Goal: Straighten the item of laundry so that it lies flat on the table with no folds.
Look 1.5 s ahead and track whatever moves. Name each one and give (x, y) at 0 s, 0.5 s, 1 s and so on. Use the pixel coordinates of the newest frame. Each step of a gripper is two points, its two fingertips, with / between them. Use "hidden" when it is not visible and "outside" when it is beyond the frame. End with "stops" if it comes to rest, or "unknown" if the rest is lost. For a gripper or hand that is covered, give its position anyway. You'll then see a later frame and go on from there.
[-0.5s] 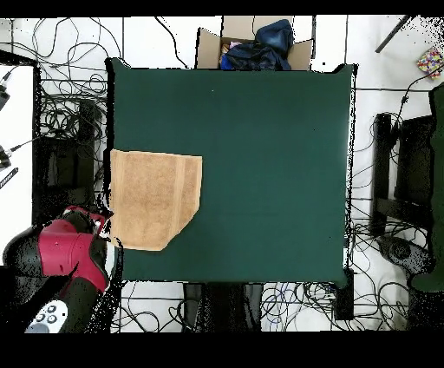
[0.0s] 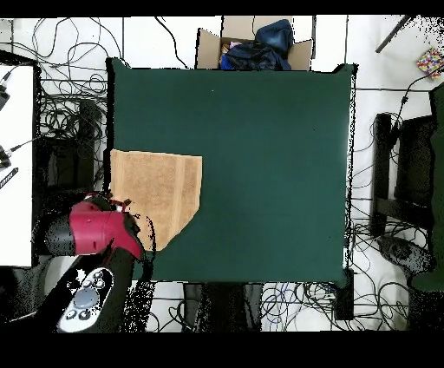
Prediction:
gripper: (113, 195)/(126, 199) (121, 192)/(134, 195) (109, 188)/(122, 190) (91, 186)/(105, 186)

